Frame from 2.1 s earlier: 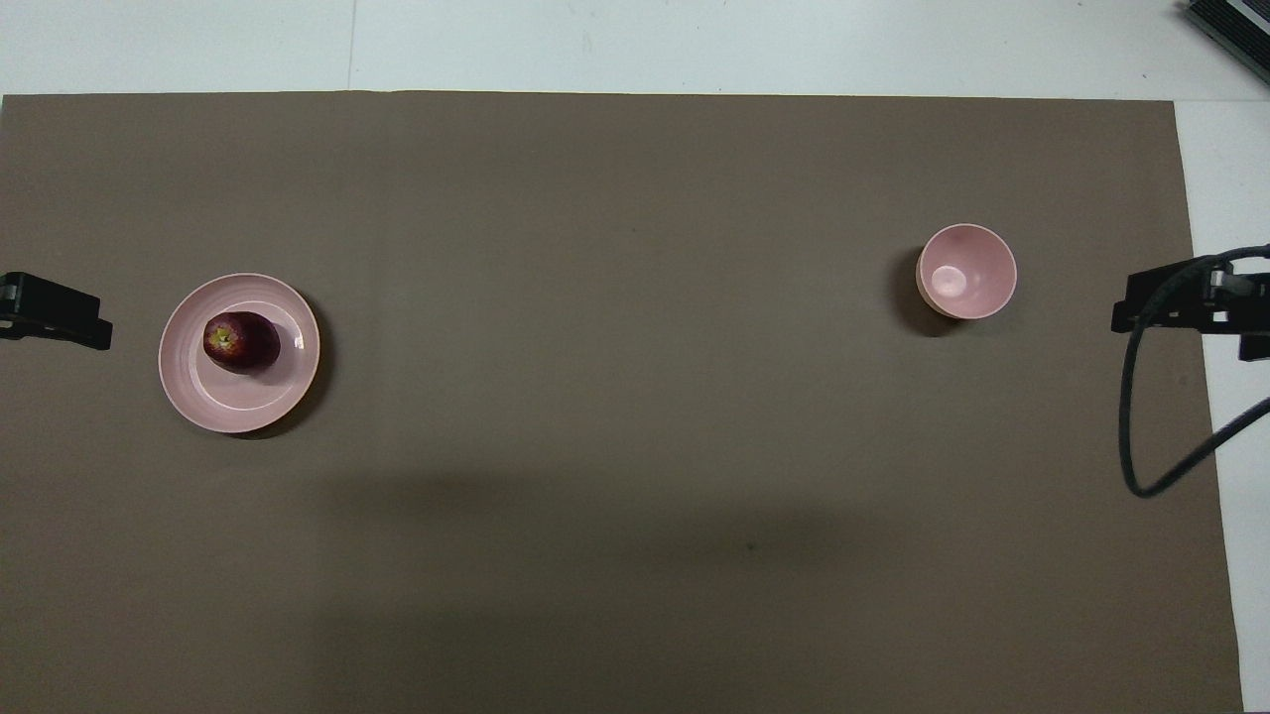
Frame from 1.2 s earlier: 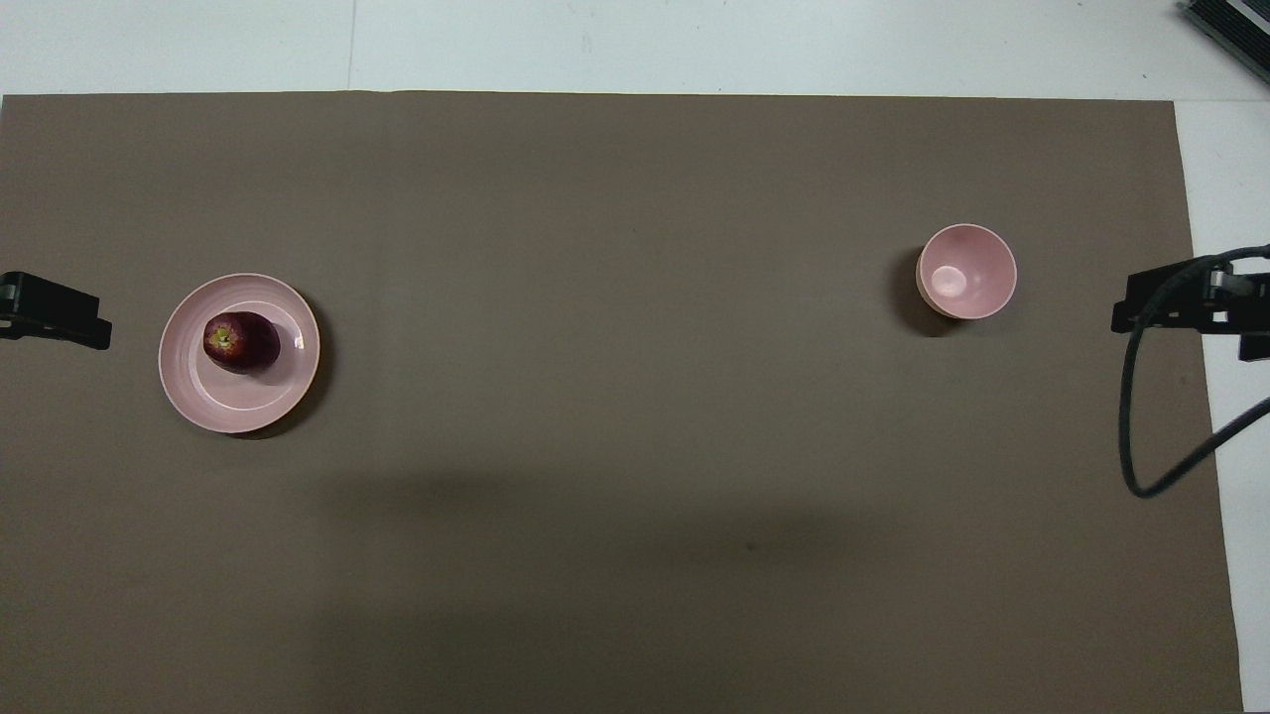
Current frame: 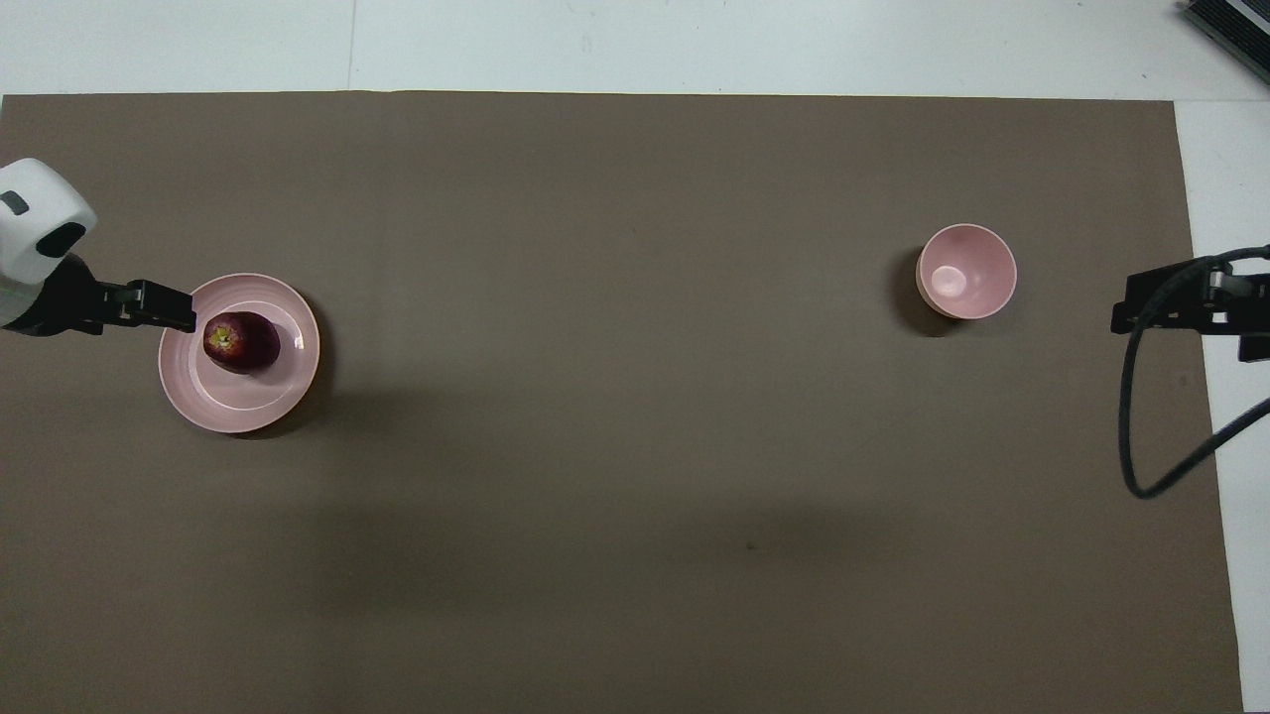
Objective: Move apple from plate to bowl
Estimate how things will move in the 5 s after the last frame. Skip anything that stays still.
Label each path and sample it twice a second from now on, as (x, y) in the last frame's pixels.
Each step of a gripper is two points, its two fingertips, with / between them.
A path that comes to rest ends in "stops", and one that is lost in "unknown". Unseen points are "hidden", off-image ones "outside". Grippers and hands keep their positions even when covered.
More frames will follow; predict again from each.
dark red apple: (240, 341) (240, 341) (241, 341) (246, 343) (241, 325) (257, 320) (438, 356) (566, 392) (630, 409) (761, 422) (852, 425)
robot's left gripper: (185, 321)/(96, 323) (250, 343)/(174, 345) (277, 334)/(205, 336) (280, 328)/(226, 330) (267, 304)/(212, 321) (339, 293)/(290, 324) (471, 325)/(427, 361) (585, 353)/(546, 401) (716, 378)/(687, 440) (806, 379)/(797, 456) (884, 392)/(893, 478)
robot's right gripper: (1247, 346)/(1126, 319) (1246, 346)/(1124, 320) (1257, 348)/(1135, 321) (1256, 352)/(1134, 325) (1211, 363)/(1100, 337) (1186, 363)/(1088, 339) (1171, 360)/(1083, 334) (1132, 343)/(1070, 318) (1087, 329)/(1047, 309) (1054, 340)/(1038, 323) (997, 353)/(998, 335)

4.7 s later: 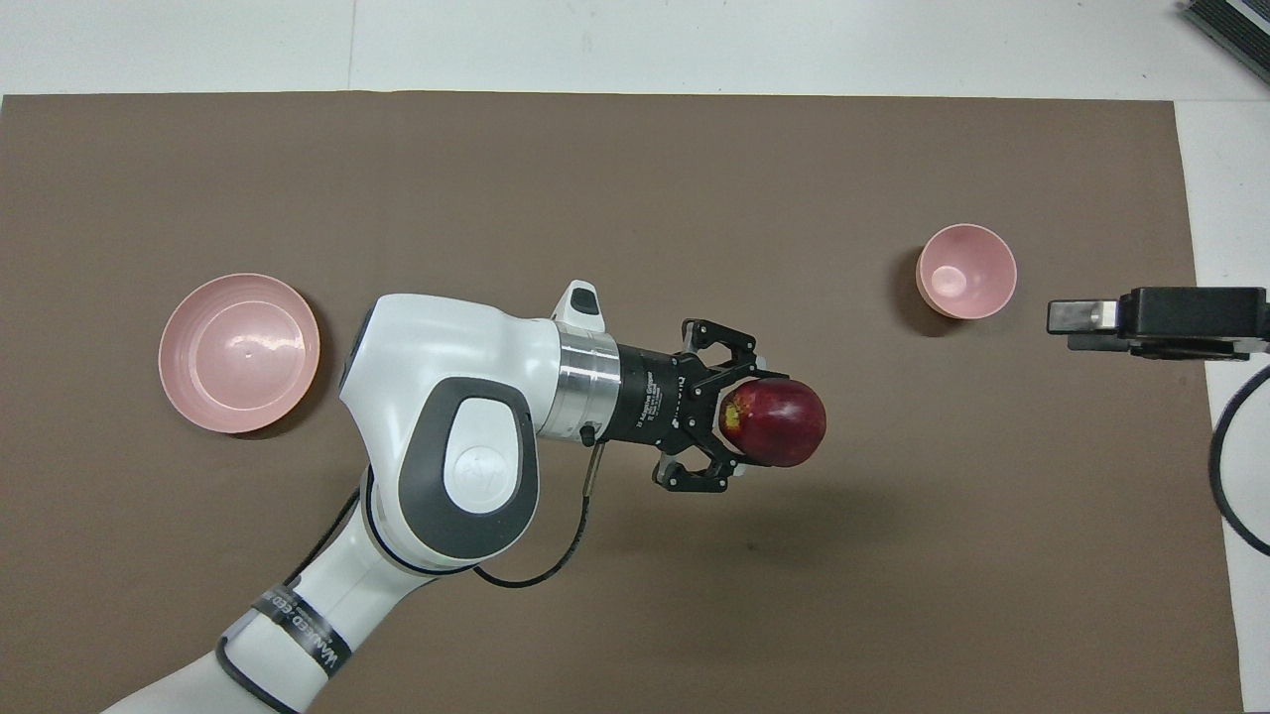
dark red apple: (774, 422) (897, 426) (924, 417) (930, 418) (941, 418) (956, 418) (957, 418) (966, 415) (980, 403) (996, 386) (1029, 380)
robot's left gripper: (846, 380)/(848, 461) (901, 381)/(913, 469) (925, 369)/(944, 460) (928, 369)/(949, 459) (955, 373)/(977, 465) (954, 370)/(976, 462) (956, 369)/(978, 461) (946, 357)/(975, 476) (872, 334)/(905, 438) (814, 341)/(839, 435) (790, 335)/(801, 427)
robot's right gripper: (1023, 345)/(1017, 328) (967, 362)/(975, 350) (941, 373)/(967, 365) (939, 379)/(972, 373) (936, 383)/(968, 374) (924, 399)/(955, 383) (922, 400)/(945, 387) (935, 397)/(958, 383) (956, 381)/(964, 366) (993, 372)/(974, 357) (1039, 366)/(994, 349)

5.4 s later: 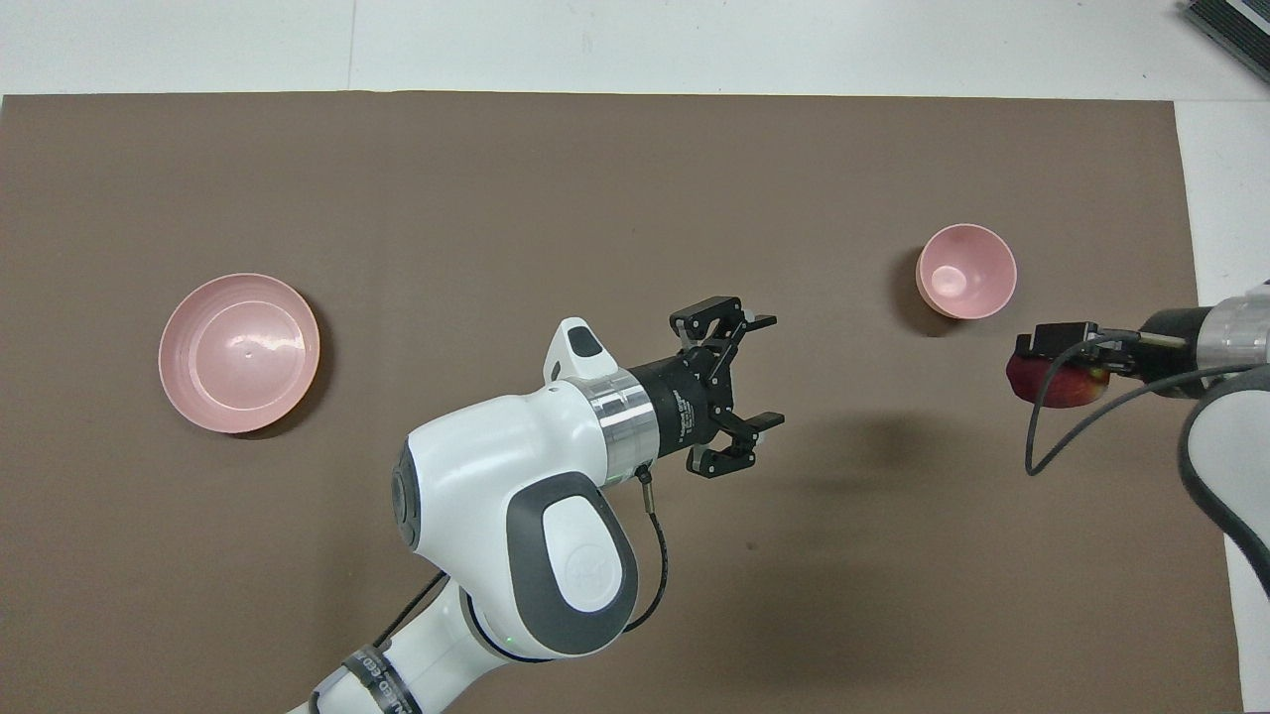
dark red apple: (1058, 375) (1083, 338) (1076, 287) (1021, 269) (986, 266) (980, 270) (965, 280) stops
robot's left gripper: (762, 310)/(770, 401) (706, 289)/(696, 376) (629, 301)/(599, 378) (546, 303)/(499, 369) (474, 256)/(418, 316) (394, 238)/(324, 287) (313, 253)/(225, 273) (237, 280)/(139, 282) (224, 279)/(125, 283) (214, 284)/(113, 289) (170, 304)/(55, 304)
robot's right gripper: (1103, 355)/(1042, 343) (1146, 297)/(1076, 292) (1089, 253)/(1020, 251) (1052, 242)/(986, 245) (1023, 246)/(959, 248) (1015, 244)/(953, 246) (1014, 245)/(950, 247) (1025, 239)/(950, 238) (1084, 242)/(1000, 225) (1201, 294)/(1097, 259) (1233, 332)/(1122, 294)

